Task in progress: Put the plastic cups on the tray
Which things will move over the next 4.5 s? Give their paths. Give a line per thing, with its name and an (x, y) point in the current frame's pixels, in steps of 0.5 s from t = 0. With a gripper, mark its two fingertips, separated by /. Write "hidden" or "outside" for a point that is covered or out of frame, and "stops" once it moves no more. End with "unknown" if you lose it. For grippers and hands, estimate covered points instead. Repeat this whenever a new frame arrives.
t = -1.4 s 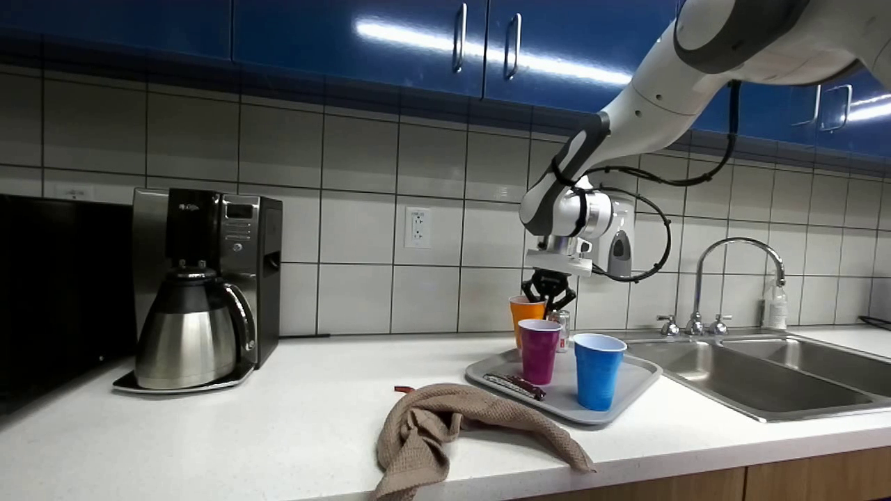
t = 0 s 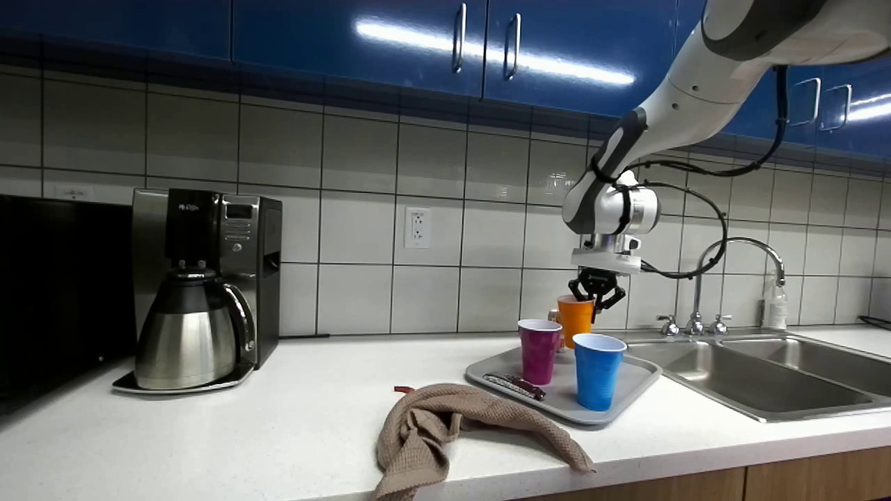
orange plastic cup: (576, 321) (584, 329) (581, 335) (574, 338) stops
gripper: (592, 322)/(592, 322) (602, 328)/(601, 328) (597, 335)/(597, 335) (590, 338)/(590, 338) (590, 341)/(584, 340) (602, 338)/(573, 332) (608, 320)/(570, 313) (612, 315)/(574, 307) (621, 313)/(581, 306) (614, 323)/(572, 317)

